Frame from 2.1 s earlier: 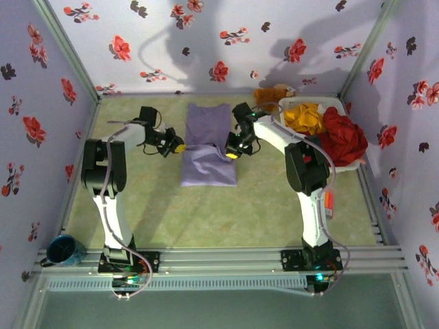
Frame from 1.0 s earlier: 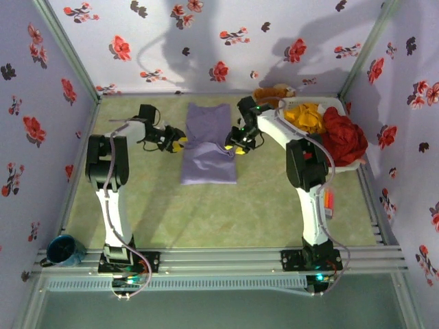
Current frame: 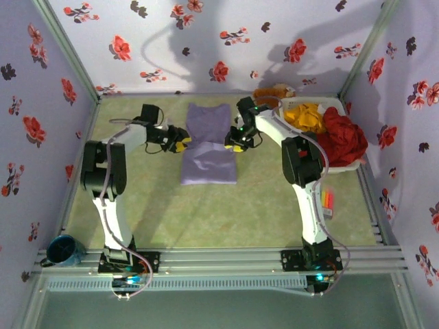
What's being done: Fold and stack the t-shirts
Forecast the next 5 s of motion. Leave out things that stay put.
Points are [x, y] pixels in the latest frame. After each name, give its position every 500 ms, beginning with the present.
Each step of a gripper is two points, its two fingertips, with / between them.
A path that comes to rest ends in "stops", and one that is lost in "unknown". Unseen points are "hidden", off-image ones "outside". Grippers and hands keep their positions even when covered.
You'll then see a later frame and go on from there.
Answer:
purple t-shirt: [209, 145] [209, 145] [209, 145] [208, 144] [208, 144] [208, 144] [207, 144] [206, 144] [206, 152] [201, 174] [200, 180]
robot's left gripper: [187, 146]/[191, 140] [185, 145]/[190, 141] [188, 147]/[188, 147] [184, 138]/[184, 138] [180, 137]/[183, 133] [190, 143]/[191, 141] [186, 153]/[187, 152] [187, 153]/[187, 152] [187, 166]/[188, 165] [180, 196]/[184, 192] [170, 209]/[177, 204]
robot's right gripper: [227, 147]/[234, 150] [229, 146]/[236, 149] [229, 146]/[236, 149] [230, 146]/[237, 149] [228, 142]/[237, 146] [226, 137]/[234, 141] [222, 142]/[230, 146] [218, 144]/[220, 145] [220, 169]/[222, 170] [213, 199]/[217, 200] [217, 203]/[225, 204]

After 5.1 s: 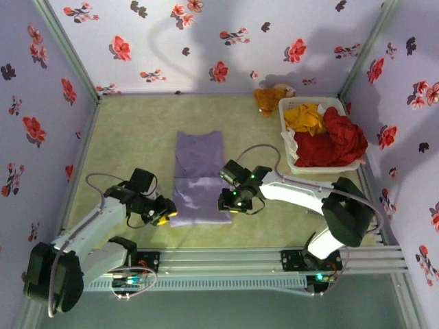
purple t-shirt: [200, 180] [200, 180] [200, 180] [200, 181] [201, 186] [202, 177] [202, 170] [202, 163] [204, 153] [205, 144] [206, 137]
robot's left gripper: [169, 218]/[176, 213] [168, 226]/[174, 221] [172, 223]/[176, 220] [174, 223]/[175, 222] [172, 226]/[172, 226] [178, 190]/[178, 190] [174, 167]/[174, 167] [177, 149]/[177, 149] [182, 137]/[182, 136] [186, 125]/[186, 124] [186, 120]/[190, 113]
robot's right gripper: [222, 209]/[231, 210] [227, 218]/[236, 219] [224, 219]/[232, 220] [228, 223]/[228, 223] [230, 230]/[230, 230] [233, 194]/[233, 194] [227, 168]/[228, 168] [226, 155]/[226, 155] [229, 148]/[229, 148] [227, 137]/[228, 137] [230, 124]/[237, 130]

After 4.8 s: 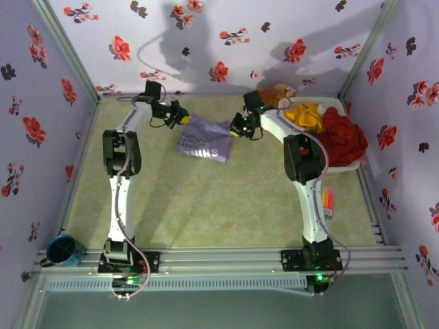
purple t-shirt: [206, 138] [206, 137] [206, 139] [209, 164] [213, 189] [213, 188] [213, 182] [213, 175] stops
robot's left gripper: [190, 118]/[190, 118] [180, 114]/[183, 108] [190, 140]/[191, 139] [192, 173]/[194, 171] [187, 183]/[193, 178] [184, 168]/[192, 164] [192, 164]/[192, 164] [193, 158]/[193, 157] stops
robot's right gripper: [232, 132]/[232, 132] [231, 116]/[240, 122] [216, 140]/[220, 142] [225, 173]/[228, 175] [233, 185]/[243, 187] [239, 178]/[249, 180] [242, 177]/[242, 177] [238, 163]/[238, 163] [238, 156]/[246, 157] [240, 157]/[240, 158] [237, 147]/[237, 147]

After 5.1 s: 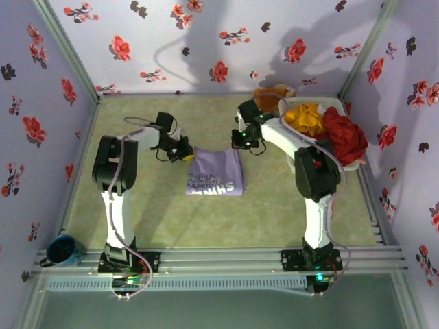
robot's left gripper: [193, 157]/[193, 157] [192, 159]/[192, 159] [192, 138]/[192, 138] [192, 146]/[192, 146] [186, 140]/[191, 138] [212, 164]/[212, 163] [213, 166]/[213, 166] [213, 166]/[213, 166] [221, 139]/[224, 138] [217, 152]/[223, 152] [220, 146]/[227, 147]
robot's right gripper: [235, 147]/[235, 147] [234, 147]/[234, 147] [235, 149]/[235, 149] [237, 151]/[237, 151] [240, 155]/[240, 155] [240, 152]/[240, 152] [238, 145]/[238, 145] [242, 153]/[243, 153] stops

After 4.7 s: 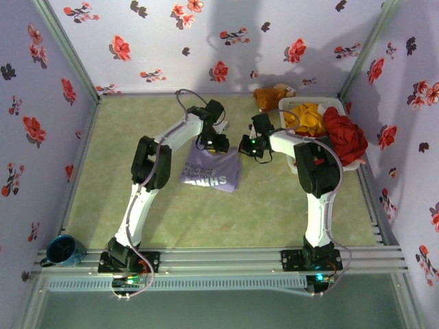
purple t-shirt: [213, 166] [213, 166] [213, 166] [211, 161] [210, 160] [211, 160] [211, 160] [211, 160] [210, 160] [200, 156] [177, 147]
robot's left gripper: [217, 151]/[225, 152] [220, 148]/[228, 149] [223, 148]/[224, 148] [222, 139]/[222, 139] [221, 143]/[222, 143] [219, 142]/[224, 142] [203, 130]/[213, 129] [190, 160]/[200, 158] [205, 156]/[216, 156] [202, 165]/[220, 167] [172, 155]/[194, 155]
robot's right gripper: [240, 152]/[240, 152] [239, 152]/[240, 152] [239, 152]/[239, 152] [239, 152]/[239, 152] [241, 150]/[242, 150] [240, 143]/[246, 146] [237, 146]/[249, 151] [221, 165]/[233, 170] [236, 155]/[250, 161] [255, 158]/[272, 166] [258, 158]/[276, 166]

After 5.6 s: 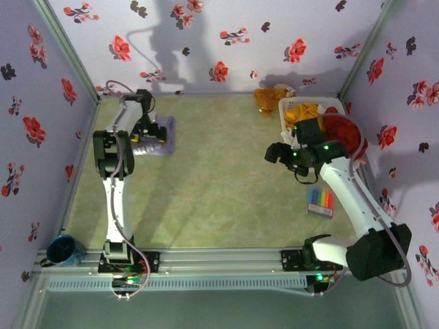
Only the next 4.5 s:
purple t-shirt: [148, 136] [132, 125] [121, 123] stops
robot's left gripper: [139, 141]/[160, 142] [123, 131]/[144, 132] [113, 128]/[133, 126] [107, 107]/[133, 104] [112, 159]/[138, 159] [121, 161]/[145, 160] [121, 152]/[145, 150] [115, 154]/[139, 151] stops
robot's right gripper: [270, 157]/[290, 166] [272, 162]/[294, 172] [271, 157]/[294, 167] [278, 146]/[302, 155] [297, 162]/[322, 168] [302, 152]/[326, 159] [294, 145]/[319, 149] [297, 140]/[321, 144] [294, 142]/[317, 144] [298, 140]/[321, 145]

